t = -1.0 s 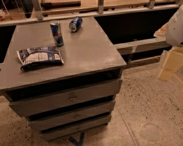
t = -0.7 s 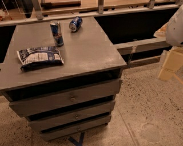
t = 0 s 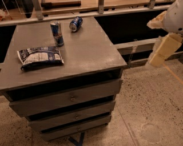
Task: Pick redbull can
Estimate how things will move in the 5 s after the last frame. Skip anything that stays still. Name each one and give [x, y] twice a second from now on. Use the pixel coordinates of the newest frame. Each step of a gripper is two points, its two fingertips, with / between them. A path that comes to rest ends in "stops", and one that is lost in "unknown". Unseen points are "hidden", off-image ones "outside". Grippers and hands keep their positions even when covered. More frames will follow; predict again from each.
robot gripper: [148, 67]/[148, 25] [124, 51]/[130, 16] [100, 40]/[111, 12] [82, 41]/[99, 13] [76, 43]/[94, 15] [74, 45]/[92, 18] [74, 44]/[94, 19] [73, 40]/[95, 15] [70, 28]/[95, 4] [68, 27]/[90, 5] [66, 29]/[83, 7]

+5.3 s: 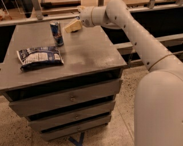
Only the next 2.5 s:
robot gripper: [65, 30]/[78, 8] [61, 32]/[72, 11] [56, 35]/[67, 14] [53, 38]/[62, 17] [50, 39]/[58, 22] [49, 36]/[55, 24]

